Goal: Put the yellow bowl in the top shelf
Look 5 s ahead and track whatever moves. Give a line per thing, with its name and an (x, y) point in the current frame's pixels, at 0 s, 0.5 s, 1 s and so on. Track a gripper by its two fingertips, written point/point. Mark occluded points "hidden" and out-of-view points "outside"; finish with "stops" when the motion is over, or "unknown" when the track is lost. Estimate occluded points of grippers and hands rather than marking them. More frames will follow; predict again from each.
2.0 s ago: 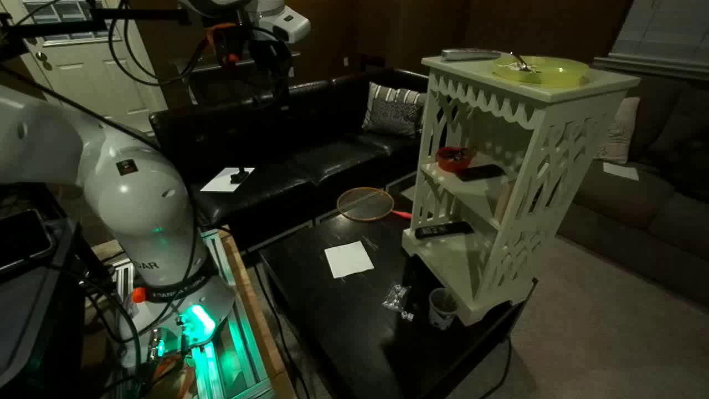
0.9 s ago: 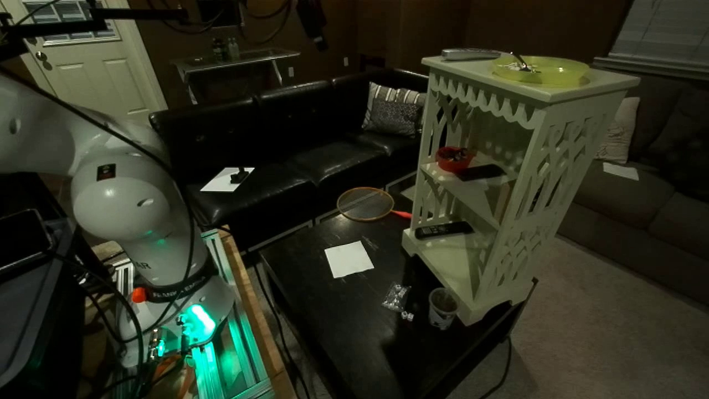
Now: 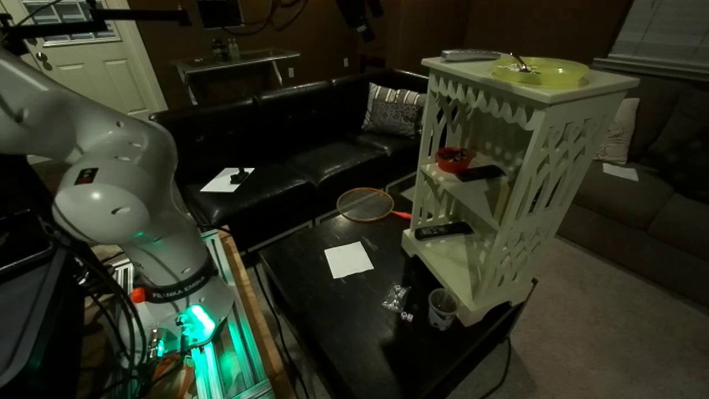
gripper: (375, 37)/(383, 15) (421, 56)/(441, 34) (422, 54)/(448, 33) (440, 76)/(473, 56) (438, 75)/(470, 54) (443, 80)/(477, 61) (463, 62)/(497, 41) (483, 64)/(514, 42) (489, 79)/(521, 59) (501, 74)/(531, 53) (506, 77)/(527, 63)

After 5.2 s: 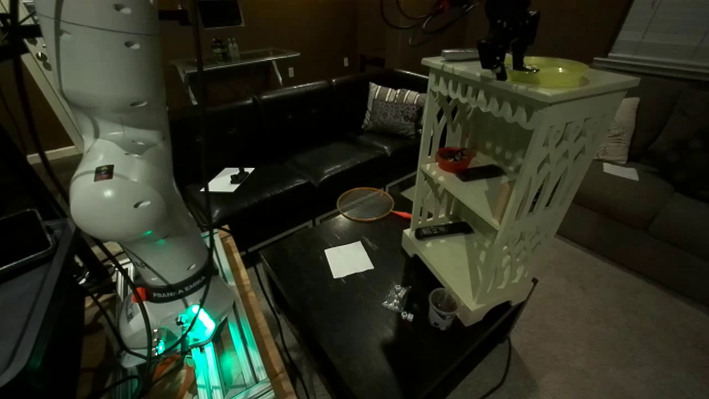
yellow bowl: (539, 71) (542, 66) (545, 57) (530, 33) (470, 37) (414, 70) (404, 86) (392, 111) (402, 130) (411, 149) (419, 164)
metal spoon: (522, 63) (524, 58) (526, 50) (512, 27) (453, 31) (398, 64) (391, 81) (383, 105) (399, 125) (414, 145) (426, 161)
gripper: (506, 80)/(522, 70) (517, 72)/(518, 71) (521, 58)/(522, 57) (503, 37)/(505, 36) (438, 38)/(439, 38) (385, 75)/(386, 74) (382, 82)/(383, 81) (367, 115)/(369, 114) (366, 144)/(367, 143) (380, 159)/(381, 158) (391, 175)/(392, 174)

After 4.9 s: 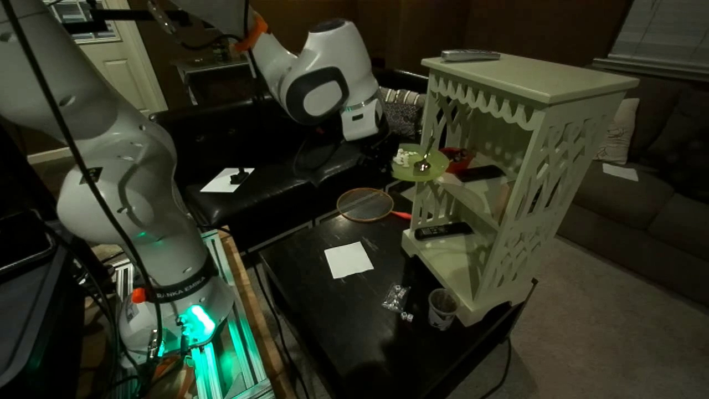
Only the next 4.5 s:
yellow bowl: (419, 163) (421, 167) (438, 170) (448, 172) (463, 176) (476, 179) (491, 183) (494, 193) stops
metal spoon: (425, 160) (427, 164) (442, 165) (453, 168) (467, 172) (479, 174) (492, 177) (495, 187) stops
gripper: (391, 173)/(392, 172) (392, 178)/(393, 177) (412, 182)/(413, 181) (428, 180)/(429, 180) (437, 186)/(438, 185) (451, 186)/(451, 185) (471, 191)/(472, 191) (474, 199)/(474, 199) (470, 200)/(481, 191) (445, 198)/(469, 181)

